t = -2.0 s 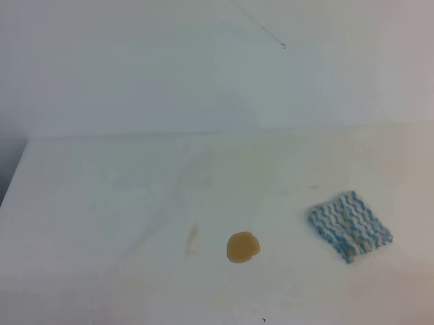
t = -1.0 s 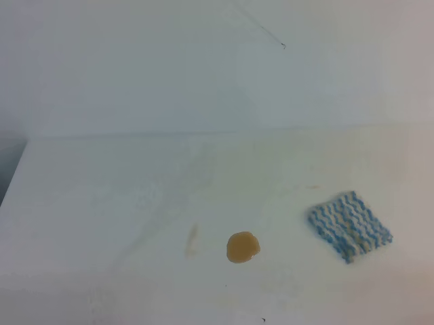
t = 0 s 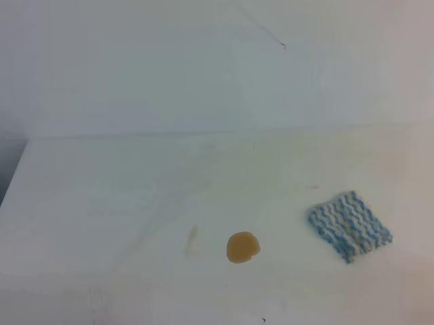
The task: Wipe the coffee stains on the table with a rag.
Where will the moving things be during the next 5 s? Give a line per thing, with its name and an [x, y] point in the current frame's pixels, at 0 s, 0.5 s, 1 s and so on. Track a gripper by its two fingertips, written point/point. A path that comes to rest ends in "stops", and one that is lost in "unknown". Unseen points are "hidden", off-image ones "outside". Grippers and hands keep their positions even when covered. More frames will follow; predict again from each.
blue and white striped rag: [350, 226] [350, 226] [350, 226] [350, 226] [350, 226] [350, 226] [350, 226] [350, 226] [350, 226] [350, 226] [335, 228]
robot's right gripper: outside outside outside outside outside outside [383, 190]/[383, 190] [367, 205]/[367, 205] [372, 209]/[376, 207] [331, 216]/[355, 204] [320, 233]/[352, 217]

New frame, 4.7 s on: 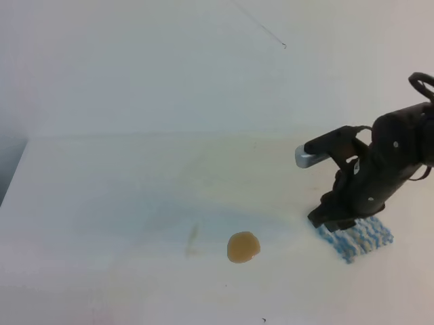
blue and white striped rag: [350, 226] [328, 229] [306, 232] [283, 234] [269, 243] [254, 252] [241, 260] [234, 251] [239, 236] [287, 221] [346, 207]
robot's right gripper: [323, 219]/[350, 204] [324, 237]/[351, 222] [321, 232]/[325, 231] [273, 230]/[275, 229] [253, 244]/[256, 243] [243, 248]/[245, 247] [229, 264]/[232, 263] [220, 254]/[222, 254] [227, 229]/[229, 229] [270, 190]/[272, 190] [343, 194]/[346, 193]

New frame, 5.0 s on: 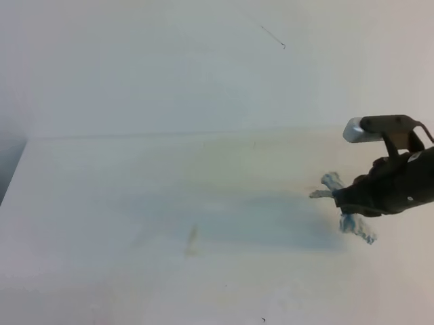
blue and white striped rag: [346, 207] [326, 245] [318, 260] stops
robot's right gripper: [343, 194]/[346, 193] [330, 208]/[351, 201] [327, 178]/[351, 169] [394, 106]/[395, 106] outside outside outside outside outside outside outside

